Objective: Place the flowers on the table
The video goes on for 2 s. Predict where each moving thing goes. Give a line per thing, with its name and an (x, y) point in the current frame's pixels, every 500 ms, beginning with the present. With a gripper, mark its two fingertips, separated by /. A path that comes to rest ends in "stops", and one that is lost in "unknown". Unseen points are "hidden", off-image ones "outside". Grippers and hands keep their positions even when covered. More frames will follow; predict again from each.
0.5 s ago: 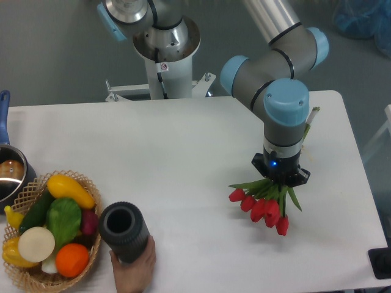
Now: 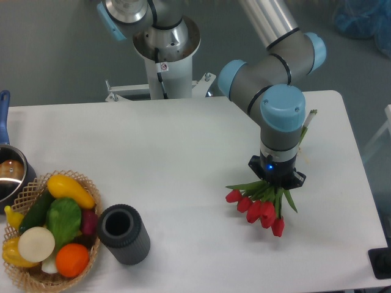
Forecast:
bunch of red tulips: (272, 186) (266, 186) (260, 193) (258, 197) (258, 197)
gripper: (278, 189)/(274, 187) (271, 188)/(267, 186) (272, 191)/(260, 186) (284, 191)/(252, 178) (307, 183)/(273, 172)

